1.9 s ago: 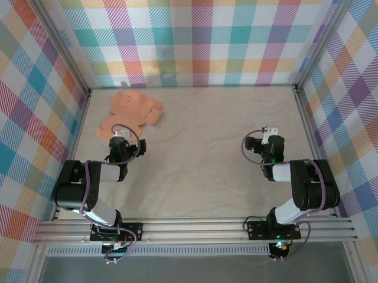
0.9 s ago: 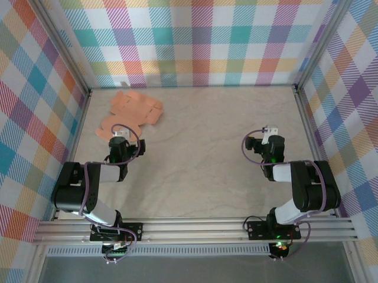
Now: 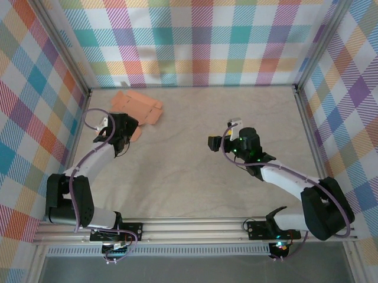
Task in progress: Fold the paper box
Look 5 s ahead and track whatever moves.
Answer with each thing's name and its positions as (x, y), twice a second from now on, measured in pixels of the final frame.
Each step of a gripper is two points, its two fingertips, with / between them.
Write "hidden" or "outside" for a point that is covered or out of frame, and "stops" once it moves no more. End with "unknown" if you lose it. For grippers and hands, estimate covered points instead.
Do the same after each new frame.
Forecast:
orange paper box: (129, 115) (129, 115) (130, 116) (130, 117) (130, 117) (130, 115) (143, 128) (155, 158) (157, 165) stops
robot's left gripper: (121, 140)/(131, 123) (127, 149)/(132, 131) (146, 130)/(148, 116) (148, 129)/(150, 117) (144, 127)/(145, 120) (144, 124)/(144, 124) (154, 141)/(154, 141) (155, 178)/(160, 173) (141, 166)/(161, 157) (142, 162)/(152, 158) (142, 168)/(150, 164)
robot's right gripper: (211, 136)/(228, 132) (205, 138)/(221, 135) (204, 139)/(220, 136) (205, 139)/(222, 136) (206, 139)/(222, 136) (206, 139)/(223, 136) (206, 139)/(223, 137) (205, 137)/(222, 136) (202, 137)/(218, 139) (197, 155)/(203, 158) (187, 156)/(192, 158)

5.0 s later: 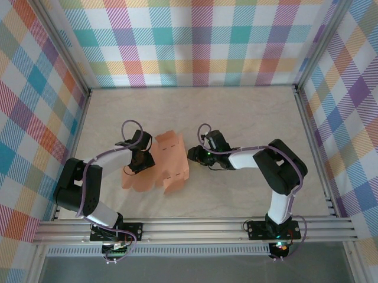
orange paper box: (157, 165) (159, 165) (162, 166) (169, 167) (191, 162) (187, 161) (181, 164) stops
robot's left gripper: (142, 168)/(150, 164) (143, 167)/(151, 164) (141, 167)/(153, 162) (129, 157)/(148, 148) (138, 164)/(154, 154) (140, 163)/(156, 153) (141, 163)/(156, 152) (142, 164)/(158, 154) (151, 173)/(162, 167) stops
robot's right gripper: (187, 156)/(192, 158) (187, 151)/(194, 153) (188, 155)/(188, 155) (195, 153)/(195, 153) (213, 147)/(213, 147) (207, 147)/(207, 147) (205, 149)/(205, 149) (198, 148)/(211, 142) (204, 149)/(211, 147) (205, 152)/(206, 152) (199, 152)/(199, 152)

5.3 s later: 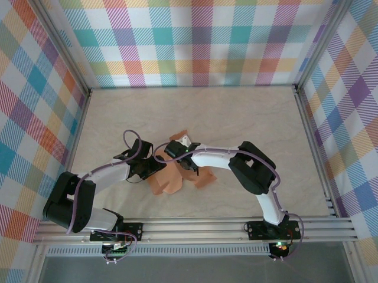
orange paper box: (180, 163) (185, 161) (184, 161) (185, 158) (191, 154) (193, 152) (192, 155) (190, 159) (187, 161) stops
robot's left gripper: (153, 172)/(163, 166) (146, 160)/(163, 152) (149, 146)/(165, 139) (154, 143)/(170, 139) (154, 144)/(169, 138) (154, 144)/(170, 138) (160, 143)/(176, 138) (164, 141)/(178, 137) (173, 139)/(182, 138) (174, 143)/(183, 142) (178, 144)/(183, 143)
robot's right gripper: (199, 152)/(199, 152) (209, 149)/(209, 149) (207, 147)/(207, 147) (209, 146)/(209, 146) (217, 145)/(217, 145) (218, 144)/(218, 144) (218, 145)/(218, 145) (215, 146)/(215, 146) stops

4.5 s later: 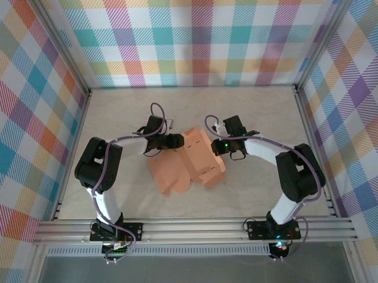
orange paper box: (187, 161) (187, 161) (187, 161) (186, 162) (186, 162) (186, 162) (189, 163) (192, 165) stops
robot's left gripper: (174, 143)/(183, 142) (178, 144)/(183, 143) (177, 145)/(180, 146) (181, 143)/(182, 143) (180, 144)/(183, 145) (182, 146)/(183, 147) (181, 146)/(184, 148) (182, 150)/(182, 150) (187, 153)/(187, 153) (192, 158)/(192, 158) (191, 155)/(191, 155)

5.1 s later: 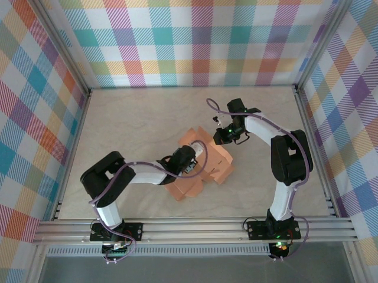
orange paper box: (194, 165) (193, 165) (196, 165) (193, 164) (193, 166) (193, 168) (193, 172) (195, 175) (194, 173) stops
robot's left gripper: (189, 153)/(189, 153) (188, 153)/(188, 153) (192, 157)/(192, 157) (180, 134)/(192, 141) (194, 130)/(203, 134) (199, 135)/(207, 137) (193, 130)/(202, 130) (197, 133)/(203, 134) (196, 137)/(202, 140) (197, 142)/(203, 146) (204, 143)/(209, 146)

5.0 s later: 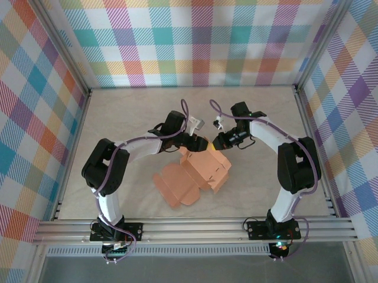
orange paper box: (193, 170) (194, 170) (197, 166) (201, 160) (200, 161) (196, 165) (192, 164) (191, 166) (196, 170) stops
robot's left gripper: (204, 143)/(209, 146) (208, 141)/(214, 144) (193, 130)/(200, 133) (167, 134)/(176, 135) (160, 133)/(169, 132) (151, 132)/(160, 130) (147, 140)/(156, 136) (147, 140)/(155, 136) (150, 147)/(159, 143) (158, 147)/(164, 144) (168, 148)/(173, 146)
robot's right gripper: (213, 148)/(213, 148) (214, 148)/(214, 148) (217, 146)/(217, 146) (222, 141)/(222, 141) (216, 140)/(216, 140) (202, 140)/(202, 140) (191, 146)/(191, 146) (190, 146)/(190, 146) (196, 152)/(196, 152) stops

